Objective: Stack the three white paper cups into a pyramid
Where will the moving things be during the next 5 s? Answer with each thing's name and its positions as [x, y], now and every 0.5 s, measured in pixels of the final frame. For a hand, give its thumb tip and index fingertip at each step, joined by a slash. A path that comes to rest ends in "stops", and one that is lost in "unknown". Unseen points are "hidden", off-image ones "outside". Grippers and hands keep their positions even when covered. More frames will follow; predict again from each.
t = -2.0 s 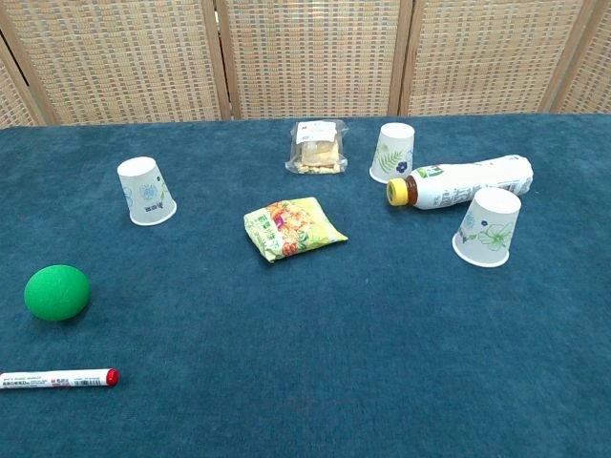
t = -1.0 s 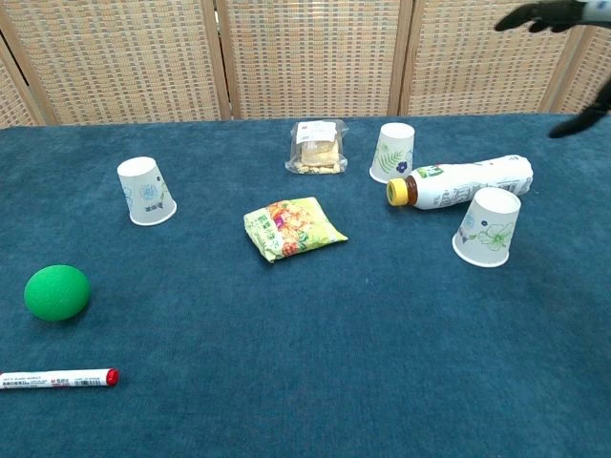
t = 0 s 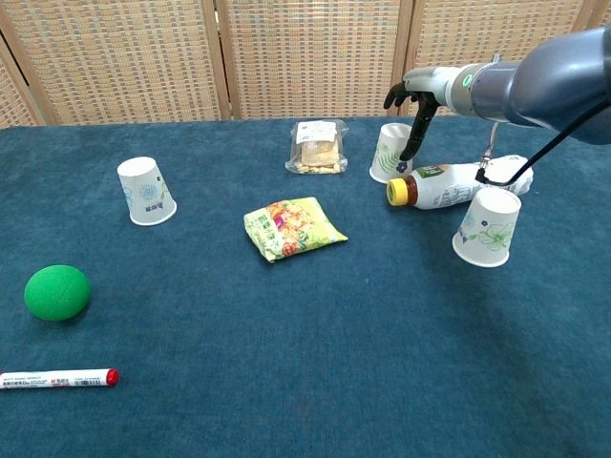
white paper cup with green fern print: [392, 153] [390, 144] [365, 135] [331, 160] [401, 209] [428, 225] [434, 230] stops
left robot hand: outside outside outside outside outside outside outside outside [37, 163]/[90, 62] [92, 188]/[137, 108] [136, 197]/[168, 134]
right robot hand: [402, 158]/[386, 107] [388, 146]/[380, 117] [361, 131]/[354, 108] [333, 158]/[317, 132] [403, 214]/[381, 190] [433, 234]/[397, 202] [458, 234]/[374, 160] [479, 179]/[390, 85] outside outside outside

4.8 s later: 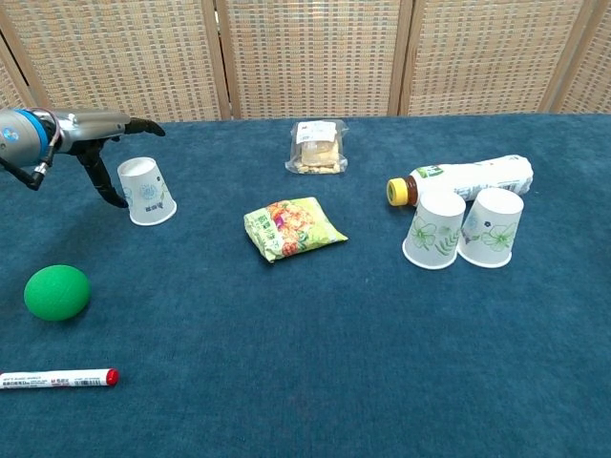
white paper cup with blue flower print: [146, 192] [164, 174] [198, 168] [316, 273] [344, 312] [345, 316] [345, 316] [345, 316] [343, 315] [340, 283] [391, 186]
left robot hand: [125, 205]/[163, 134] [153, 184]/[176, 134] [193, 178]/[208, 143] [303, 287]/[331, 252] [324, 294]/[413, 204] [137, 149]/[185, 37] outside outside outside outside outside
right robot hand: outside outside outside outside outside outside [583, 263]/[474, 146] [447, 303]/[340, 210] [382, 318]/[307, 253] [360, 287]/[316, 236] [408, 188]/[383, 141]

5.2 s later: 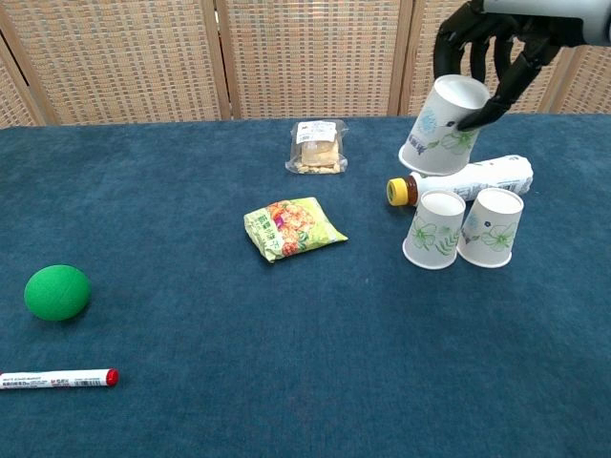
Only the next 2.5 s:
white paper cup with blue flower print: [444, 126] [499, 154] [490, 169] [493, 170] stops
right robot hand: [460, 127]/[441, 82] [512, 153]/[494, 113] [502, 168]/[485, 129] outside outside outside

